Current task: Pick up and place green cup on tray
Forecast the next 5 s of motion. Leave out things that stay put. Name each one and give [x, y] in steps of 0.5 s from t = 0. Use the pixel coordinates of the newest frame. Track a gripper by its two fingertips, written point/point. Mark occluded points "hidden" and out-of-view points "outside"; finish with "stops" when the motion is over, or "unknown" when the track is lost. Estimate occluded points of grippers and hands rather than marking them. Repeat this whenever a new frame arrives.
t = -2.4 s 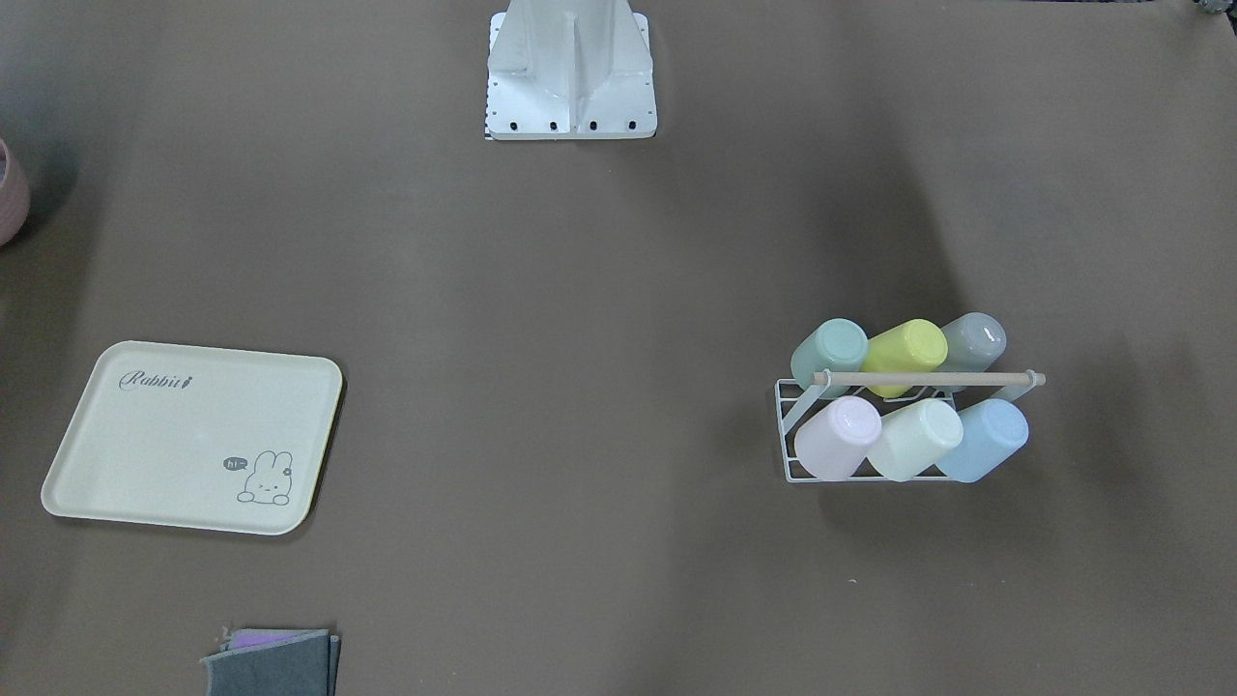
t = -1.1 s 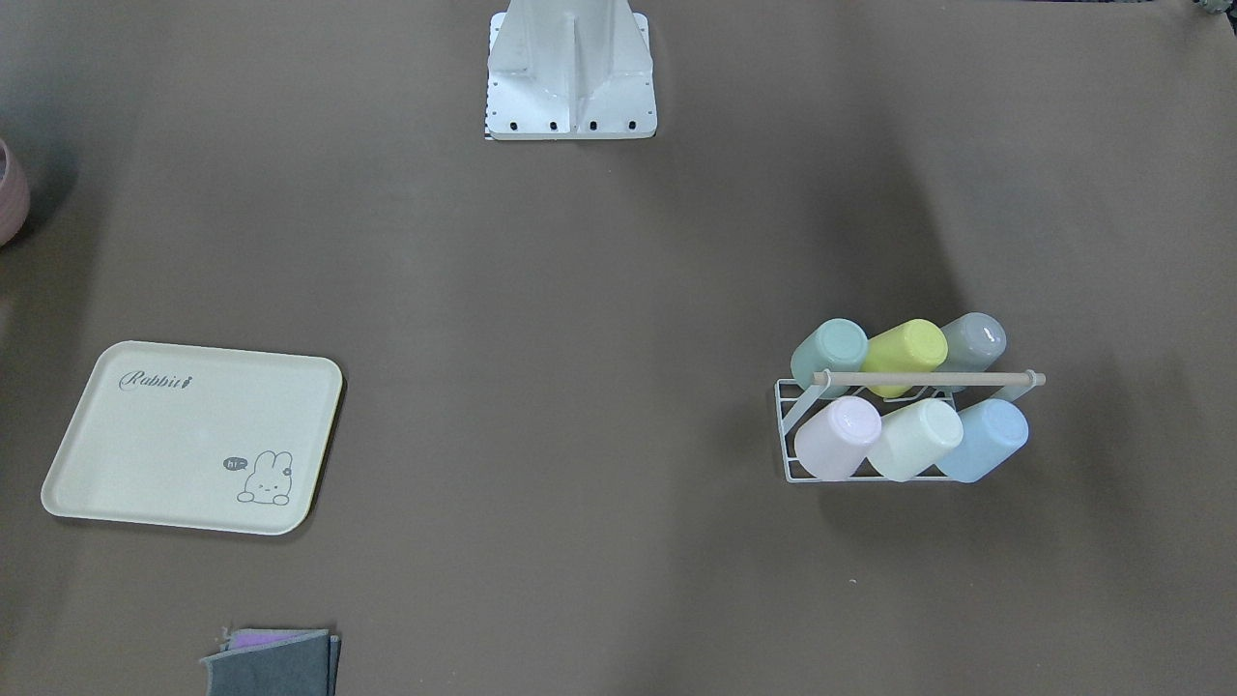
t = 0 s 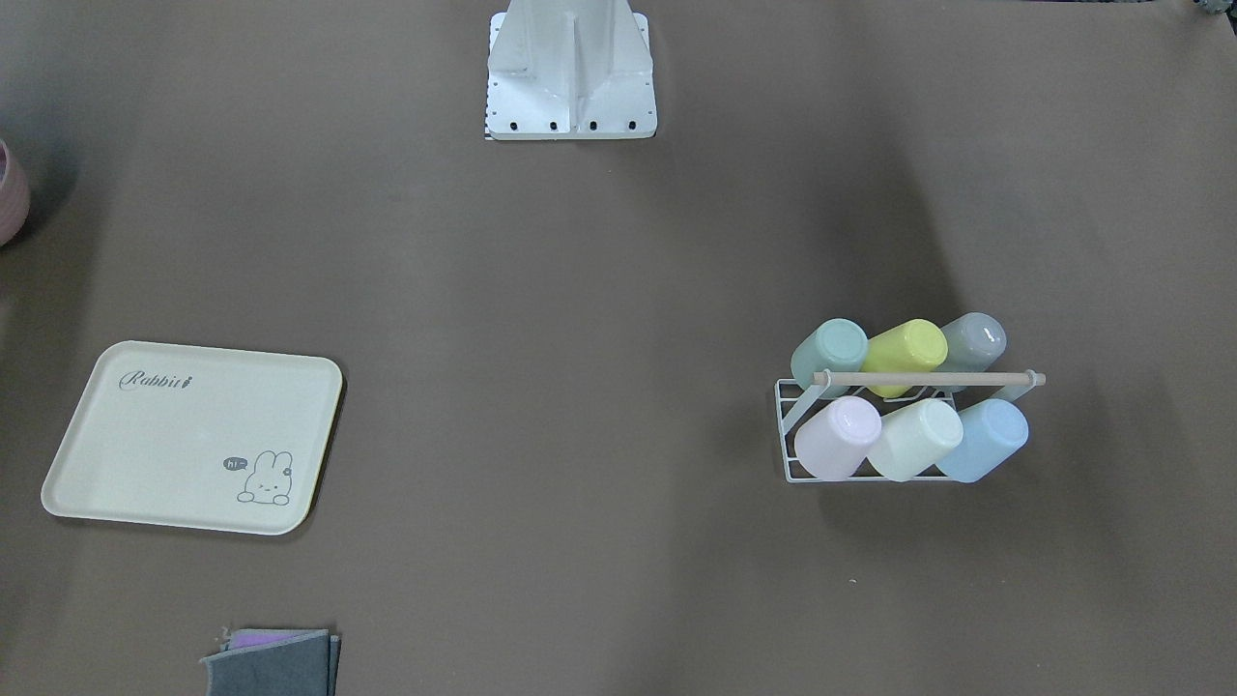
robot's left gripper: outside outside outside outside outside outside/[1223, 278] [1225, 302]/[1133, 284] [1101, 289]/[1013, 263] [1006, 284]/[937, 243] [928, 263]/[889, 215] [854, 262]/[853, 210]
robot's right gripper: outside outside outside outside outside outside [3, 370]/outside [46, 392]/outside [79, 416]/[7, 426] [107, 416]/[37, 427] [111, 416]/[48, 424]

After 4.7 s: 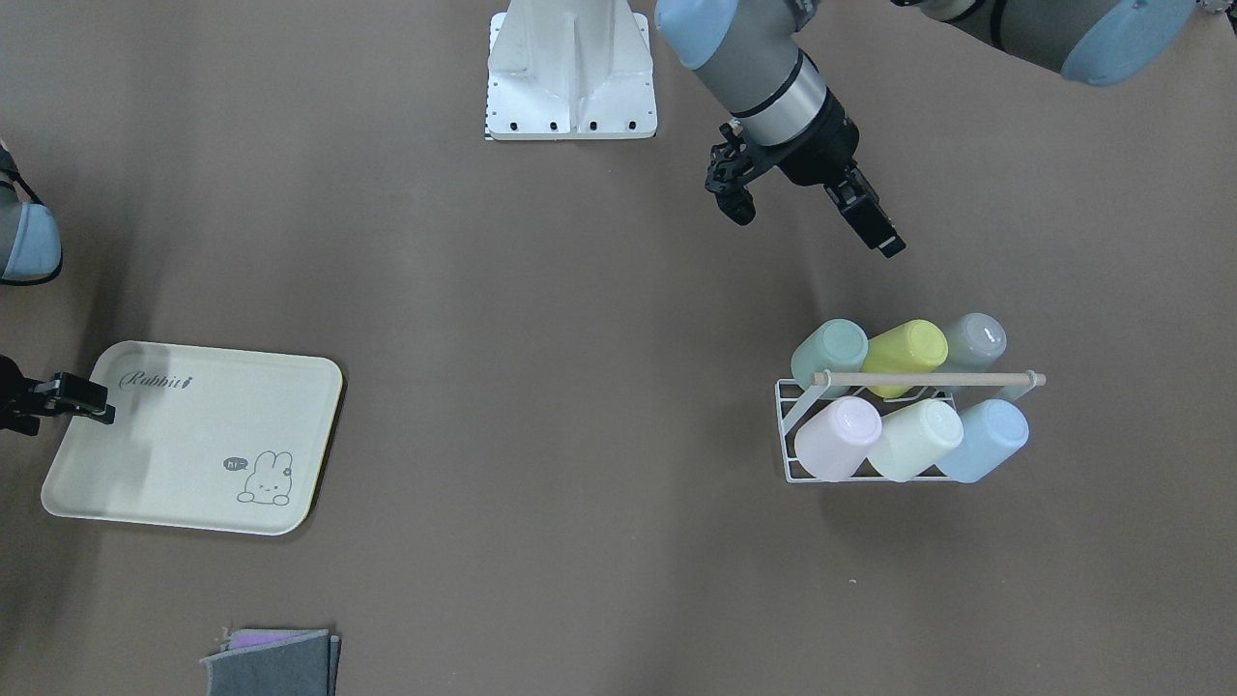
cream rabbit tray: [193, 437] [193, 437] [193, 437] [193, 437] [201, 416] [238, 415] [286, 423] [333, 430] [407, 420] [484, 407] [557, 394]
robot's left gripper: [895, 252]/[868, 203] [827, 275]/[839, 222] [793, 302]/[823, 250] [767, 305]/[809, 258] [781, 310]/[822, 264] [790, 325]/[829, 279] [793, 341]/[832, 295] [791, 352]/[832, 307] [793, 363]/[838, 319] [810, 366]/[853, 323] [816, 366]/[856, 325]
robot's right gripper: [111, 415]/[42, 426] [110, 416]/[53, 424] [106, 418]/[62, 424] [101, 419]/[69, 423] [87, 420]/[82, 420] [80, 427]/[76, 428] [87, 433]/[84, 433] [180, 439]/[176, 440] [319, 429]/[316, 430] [401, 410]/[397, 410] [437, 392]/[433, 393]

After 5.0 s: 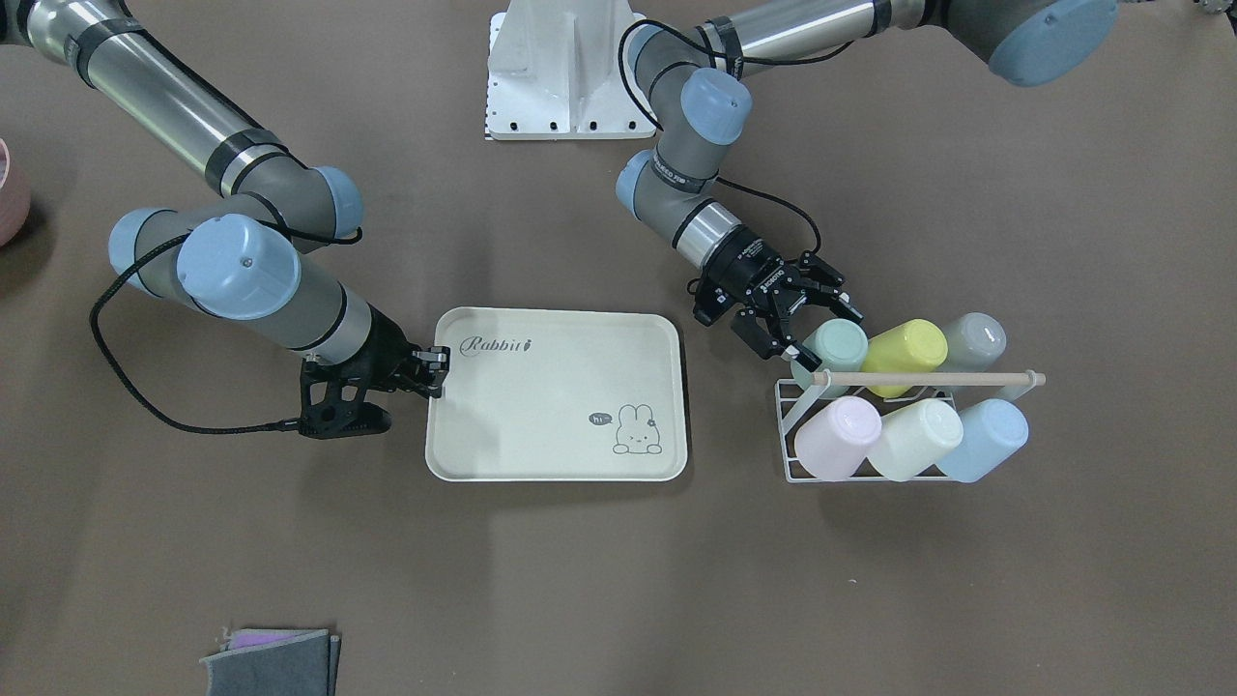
green cup: [829, 356] [831, 355] [833, 353] [835, 352] [832, 317] [829, 277] [774, 274] [686, 296] [601, 319] [587, 382] [573, 387]
robot's left gripper: [816, 366]/[856, 325] [819, 367]/[857, 328] [827, 367]/[858, 334] [829, 356]/[861, 322] [835, 329]/[868, 294] [837, 284]/[864, 250] [817, 242]/[817, 223] [744, 243]/[710, 241] [643, 304]/[591, 308] [616, 376]/[562, 379] [610, 383]/[556, 386]
robot's right gripper: [436, 393]/[432, 393] [447, 385]/[443, 385] [458, 384]/[425, 388] [384, 413]/[316, 419] [208, 447]/[130, 451] [41, 415]/outside outside outside outside outside outside

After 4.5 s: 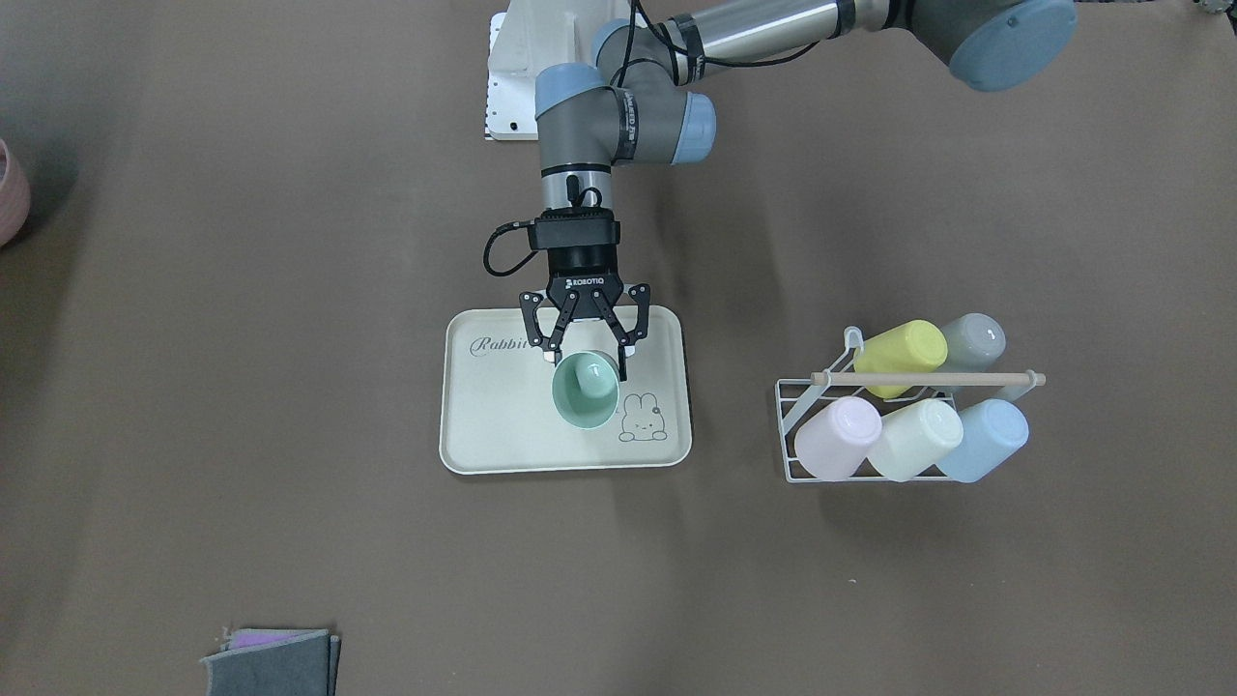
green cup: [586, 389] [572, 387] [559, 385] [560, 394] [560, 398] [560, 398] [557, 390] [558, 373] [565, 363] stops
robot's left gripper: [617, 379]/[562, 383] [607, 381]/[553, 384] [589, 377]/[537, 378] [596, 392]/[544, 393] [587, 389]/[537, 389] [588, 392]/[538, 391] [583, 385]/[533, 383] [582, 377]/[534, 375] [592, 370]/[537, 367] [609, 357]/[540, 353] [600, 339]/[528, 330]

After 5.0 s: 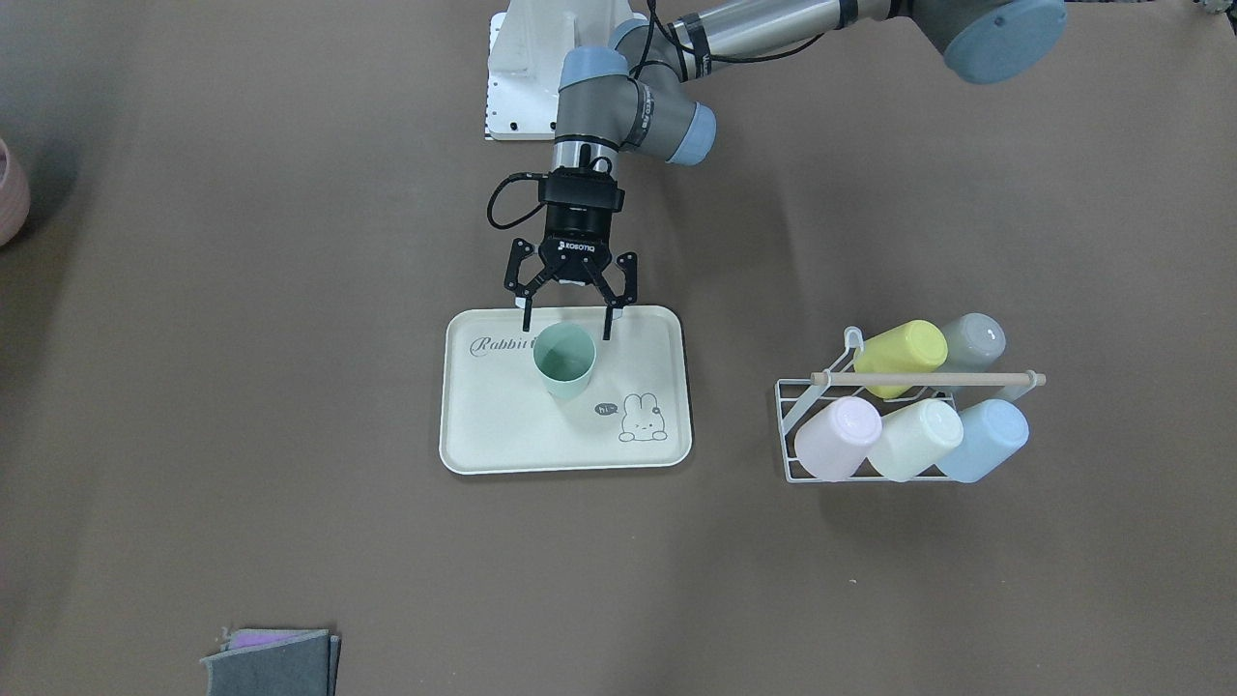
robot's left gripper: [601, 340]/[529, 332] [590, 343]/[514, 325] [664, 414]/[583, 388] [890, 451]/[798, 426] [1128, 430]/[1034, 412] outside/[1172, 347] outside outside outside outside outside

